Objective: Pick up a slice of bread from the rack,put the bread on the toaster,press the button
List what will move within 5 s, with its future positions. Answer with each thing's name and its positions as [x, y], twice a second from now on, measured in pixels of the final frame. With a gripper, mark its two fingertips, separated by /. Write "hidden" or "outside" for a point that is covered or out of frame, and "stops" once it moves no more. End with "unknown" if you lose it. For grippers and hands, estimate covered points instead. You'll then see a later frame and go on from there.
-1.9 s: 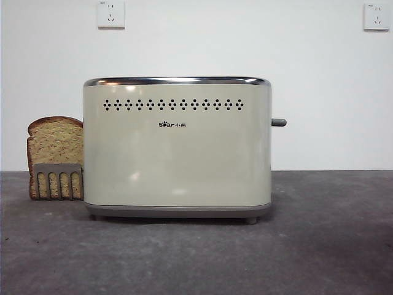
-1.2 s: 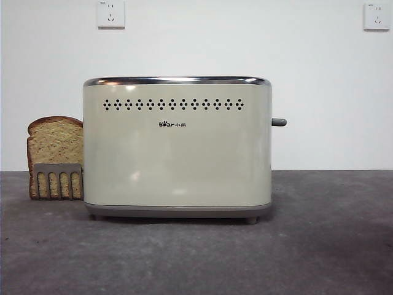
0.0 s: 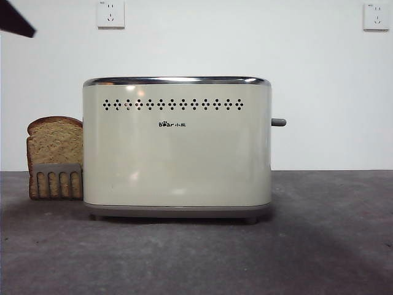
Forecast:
slice of bread: [62, 159] [62, 159] [62, 159] [62, 159] [62, 159] [62, 159] [62, 158] [63, 134] [70, 66] [104, 13] [145, 13]
left gripper: [33, 35]/[34, 32] [53, 53]/[56, 50] [69, 58]/[71, 55] [71, 70]/[74, 65] [63, 107]/[69, 95] [59, 130]/[65, 117] [61, 128]/[63, 122] [60, 103]/[62, 100] outside outside outside
right gripper: outside outside [387, 35]/[390, 40] [387, 37]/[390, 42] [387, 42]/[390, 46] [386, 51]/[390, 55] [386, 56]/[389, 61] [386, 56]/[389, 61] [389, 60]/[391, 64] [392, 63]/[392, 66] outside

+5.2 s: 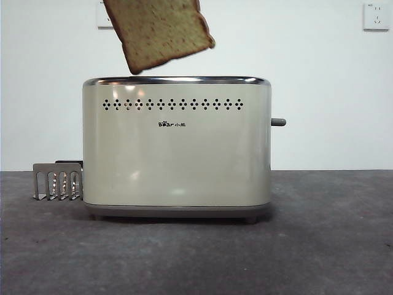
slice of bread: [157, 20] [165, 37] [173, 69] [179, 85] [180, 88] [180, 88] [180, 88] [180, 90] [180, 105] [180, 119] [180, 122]
gray toaster lever: [279, 122] [279, 122] [279, 122] [279, 125] [279, 125] [279, 125] [279, 125] [279, 127] [279, 141] [279, 158] [279, 162]
left gripper: outside [150, 1]/[152, 0] [168, 38]/[170, 36] [178, 67]/[176, 56] [170, 33]/[170, 26] outside outside outside outside outside outside
right gripper: outside outside outside outside outside [326, 37]/[328, 41] [291, 63]/[293, 66] [273, 111]/[275, 114] [277, 133]/[279, 136] [275, 150]/[278, 153] [275, 154]/[277, 157]

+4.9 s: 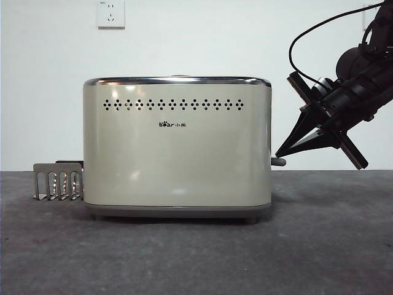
slice of bread: [180, 122] [180, 122] [180, 100] [180, 92] stops
gray toaster lever: [279, 162] [279, 161] [279, 135] [279, 128] stops
right gripper: [275, 154]/[278, 157] [274, 153]/[276, 156] [275, 125]/[278, 128] [293, 65]/[295, 68] outside outside outside outside outside outside outside

